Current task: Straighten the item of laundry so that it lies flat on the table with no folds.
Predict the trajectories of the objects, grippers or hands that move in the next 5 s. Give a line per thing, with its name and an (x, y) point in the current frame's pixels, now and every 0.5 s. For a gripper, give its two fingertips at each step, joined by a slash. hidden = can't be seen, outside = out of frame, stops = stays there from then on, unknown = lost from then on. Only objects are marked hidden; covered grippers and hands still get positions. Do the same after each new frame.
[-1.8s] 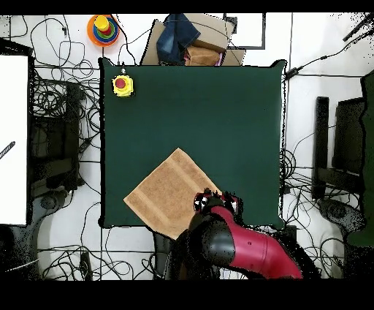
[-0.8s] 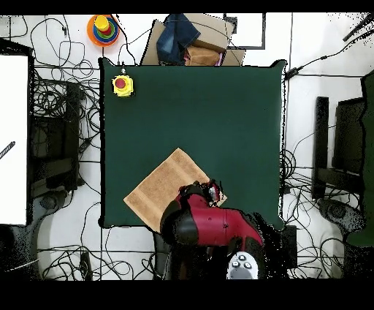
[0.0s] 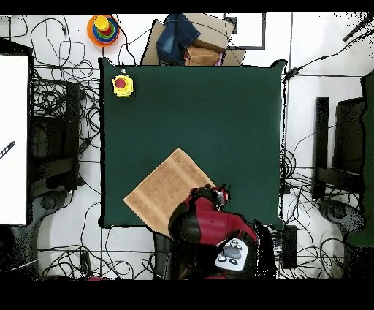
robot gripper: (208, 185)/(222, 191) (213, 185)/(225, 193) (211, 180)/(222, 188) (202, 174)/(214, 180) (179, 173)/(192, 175) (163, 177)/(177, 176) (166, 179)/(180, 178) (177, 178)/(191, 177) (181, 178)/(195, 177) stops

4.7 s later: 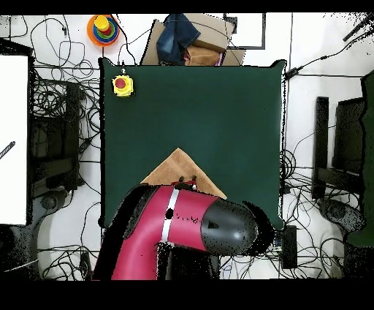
robot gripper: (181, 178)/(195, 177) (181, 178)/(195, 177) (182, 178)/(195, 177) (181, 175)/(195, 174) (177, 160)/(190, 158) (176, 156)/(190, 154) (180, 163)/(194, 161) (178, 169)/(191, 167) (172, 175)/(185, 170) (172, 173)/(185, 169) (172, 171)/(185, 167)

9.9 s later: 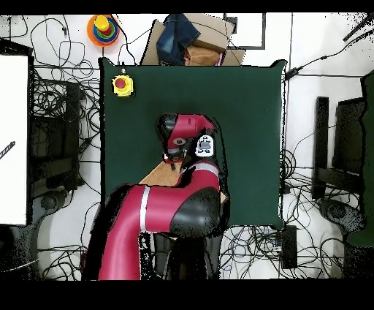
robot gripper: (173, 170)/(186, 166) (173, 167)/(186, 164) (174, 166)/(187, 163) (175, 165)/(188, 161) stops

